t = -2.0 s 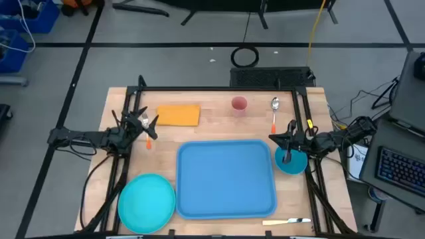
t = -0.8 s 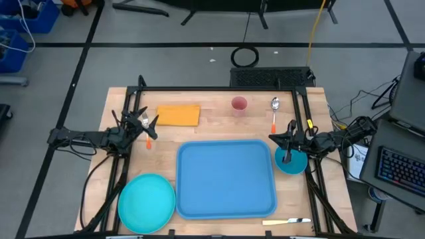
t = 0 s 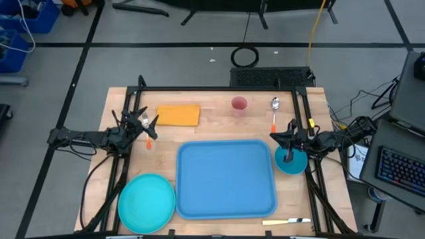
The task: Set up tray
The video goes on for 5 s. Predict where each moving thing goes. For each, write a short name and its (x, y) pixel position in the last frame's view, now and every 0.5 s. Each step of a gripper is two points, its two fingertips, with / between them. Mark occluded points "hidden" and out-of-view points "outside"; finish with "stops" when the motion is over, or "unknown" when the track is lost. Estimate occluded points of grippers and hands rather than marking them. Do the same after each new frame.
robot's left gripper: (148, 107)/(159, 115) (148, 107)/(159, 115) (148, 107)/(159, 115) (150, 108)/(160, 116) (156, 112)/(164, 121) (167, 127)/(169, 136) (171, 138)/(172, 147) (171, 148)/(171, 156) (164, 165)/(165, 172) (162, 172)/(162, 179) (160, 173)/(160, 182)
robot's right gripper: (269, 136)/(269, 136) (273, 131)/(273, 131) (270, 134)/(270, 134) (266, 139)/(266, 138) (263, 142)/(263, 142) (260, 146)/(260, 146) (259, 142)/(259, 142) stops

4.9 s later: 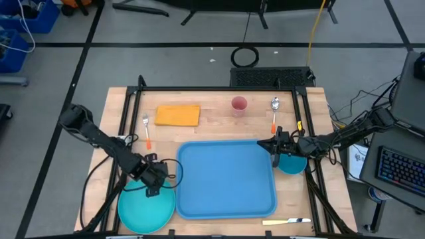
turquoise plate: (147, 203) (147, 208) (158, 210) (165, 208) (182, 197) (206, 173) (220, 171) (226, 170) (228, 171) stops
blue tray: (226, 179) (227, 179) (234, 177) stops
teal bowl: (291, 159) (291, 159) (292, 148) stops
robot's left gripper: (160, 173)/(160, 182) (158, 178)/(158, 181) (157, 182)/(157, 182) (158, 182)/(158, 182) (172, 169)/(173, 169) (191, 152)/(192, 153) (204, 152)/(204, 152) (210, 150)/(210, 150) (212, 152)/(212, 152) (213, 154)/(214, 154) (214, 153)/(215, 154)

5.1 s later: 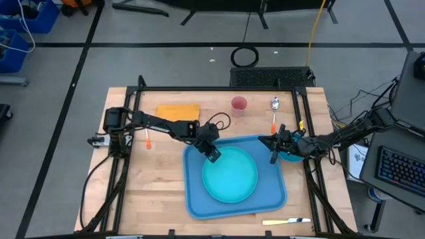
turquoise plate: (230, 175) (230, 178) (231, 179) (231, 179) (231, 179) (231, 179) (228, 179) (222, 179) (216, 177) (209, 173) (208, 172)
blue tray: (234, 177) (234, 177) (234, 177) (234, 177) (234, 177) (234, 177) (232, 177) (227, 177) (220, 175) (212, 171) (212, 170)
robot's left gripper: (215, 153)/(215, 154) (215, 154)/(217, 156) (214, 153)/(216, 156) (190, 156)/(191, 159) (193, 170)/(193, 170) (189, 174)/(189, 174) (185, 175)/(185, 175) (179, 174)/(179, 174) (173, 171)/(173, 171) (167, 163)/(167, 164) (170, 162)/(170, 164)

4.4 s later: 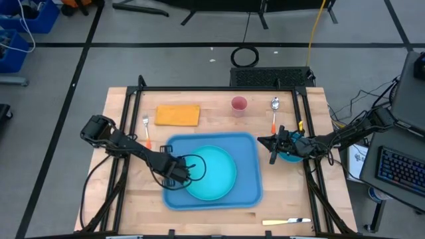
teal bowl: (292, 147) (292, 147) (292, 147) (292, 147) (292, 147) (292, 147) (291, 146) (289, 144) (264, 145) (235, 152) (218, 159)
robot's left gripper: (167, 164)/(167, 164) (169, 163)/(169, 164) (180, 154)/(182, 157) (182, 140)/(185, 144) (182, 138)/(187, 144) (182, 138)/(187, 144) (182, 138)/(187, 144) (183, 139)/(187, 145) (183, 139)/(187, 145) (183, 140)/(187, 147) (183, 147)/(186, 155)
robot's right gripper: (258, 139)/(258, 139) (258, 139)/(258, 139) (255, 146)/(255, 146) (261, 150)/(262, 146) (279, 156)/(283, 148) (281, 160)/(285, 152) (284, 161)/(286, 158) (283, 158)/(283, 157) (264, 160)/(264, 160) (240, 169)/(240, 169) (227, 176)/(227, 176)

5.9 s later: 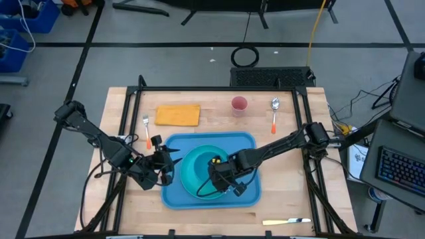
robot's right gripper: (221, 181)/(221, 181) (221, 183)/(221, 183) (219, 184)/(219, 183) (219, 185)/(218, 184) (218, 185)/(216, 183) (218, 187)/(214, 181) (217, 182)/(213, 175) (222, 157)/(220, 150) (227, 127)/(227, 120) (236, 117)/(236, 110) (237, 114)/(238, 108)

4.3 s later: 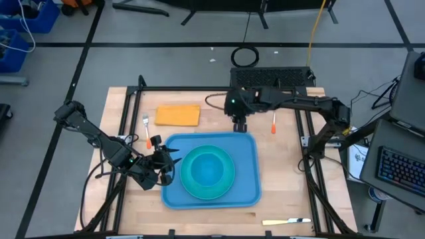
robot's right gripper: (232, 117)/(232, 111) (237, 116)/(238, 110) (238, 112)/(240, 106) (238, 115)/(239, 109) (241, 110)/(241, 110) (244, 118)/(244, 118) (245, 137)/(245, 137) (247, 147)/(247, 147) (245, 148)/(245, 148) stops

